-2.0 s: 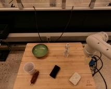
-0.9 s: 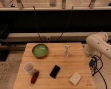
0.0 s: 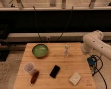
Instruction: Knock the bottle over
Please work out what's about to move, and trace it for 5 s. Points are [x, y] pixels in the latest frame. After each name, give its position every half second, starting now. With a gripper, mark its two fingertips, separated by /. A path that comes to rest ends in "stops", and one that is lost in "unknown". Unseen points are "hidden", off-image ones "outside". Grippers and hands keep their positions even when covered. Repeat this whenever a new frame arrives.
robot's right gripper: [83, 61]/[80, 49] [81, 60]/[78, 48] [80, 59]/[77, 48] [80, 58]/[77, 47] [78, 55]/[76, 49] [76, 51]/[76, 50] [71, 49]/[71, 49] [65, 50]/[65, 49] [64, 50]/[64, 49] [63, 50]/[63, 50] [63, 51]/[63, 50]

